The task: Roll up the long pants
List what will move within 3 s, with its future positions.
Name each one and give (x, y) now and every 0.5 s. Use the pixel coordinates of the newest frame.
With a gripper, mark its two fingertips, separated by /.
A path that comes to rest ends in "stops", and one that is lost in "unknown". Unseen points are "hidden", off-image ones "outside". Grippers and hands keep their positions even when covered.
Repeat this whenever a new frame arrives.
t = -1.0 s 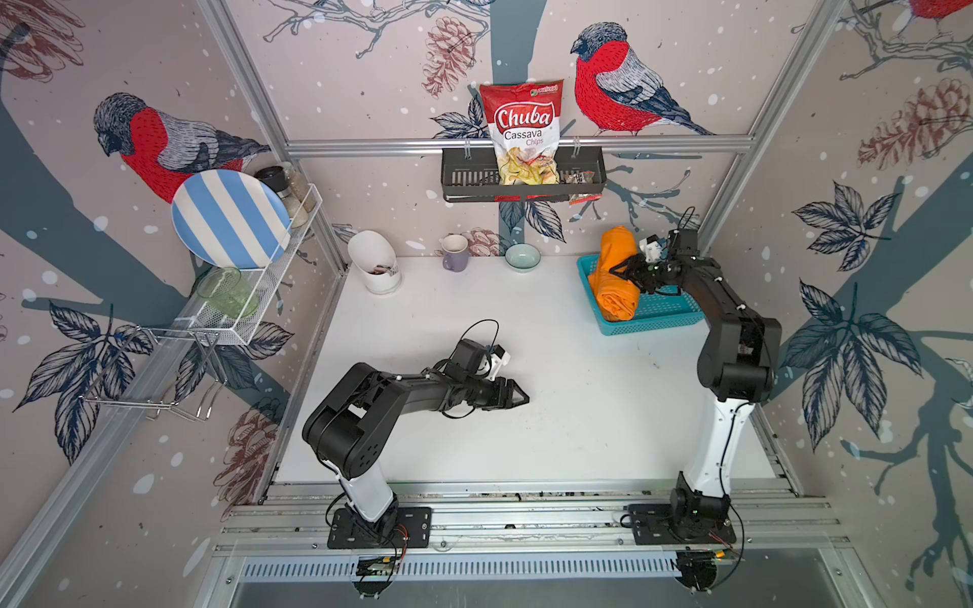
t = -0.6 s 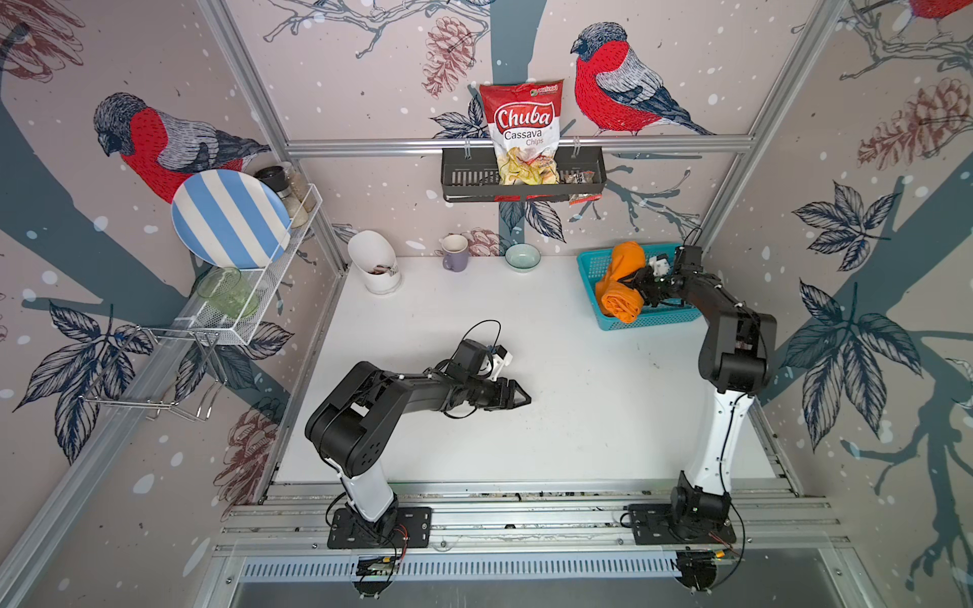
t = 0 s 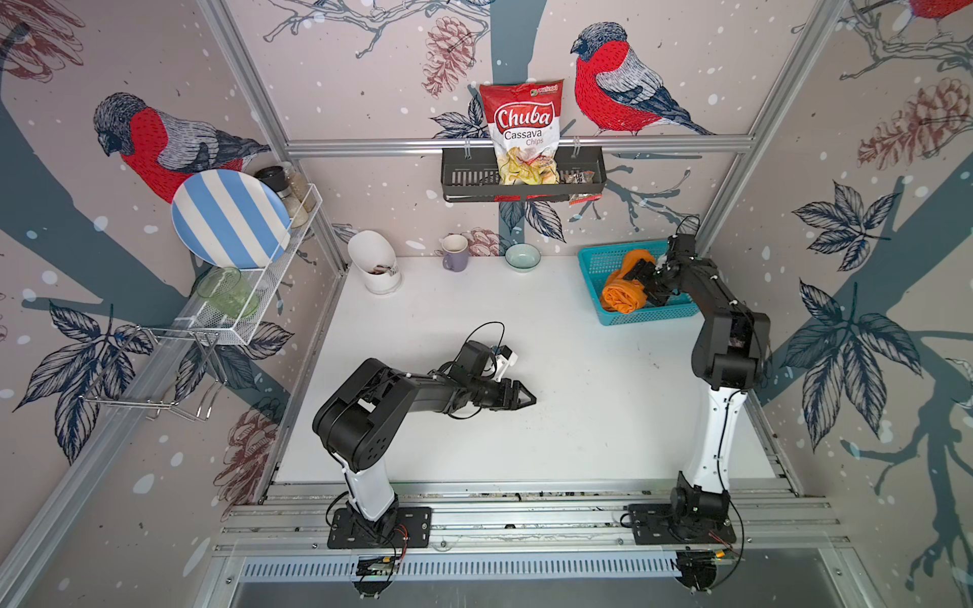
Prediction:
robot's left gripper: (519, 403)/(535, 402) (517, 402)/(533, 401) (472, 324)/(500, 328) (379, 350)/(418, 343) (358, 357)/(394, 345) (367, 349)/(403, 341) (367, 348)/(403, 340)
robot's right gripper: (623, 277)/(643, 296) (630, 278)/(655, 296) (635, 306)/(670, 318) (638, 349)/(675, 355) (638, 339)/(674, 345) (650, 341)/(687, 348) (644, 334)/(681, 339)

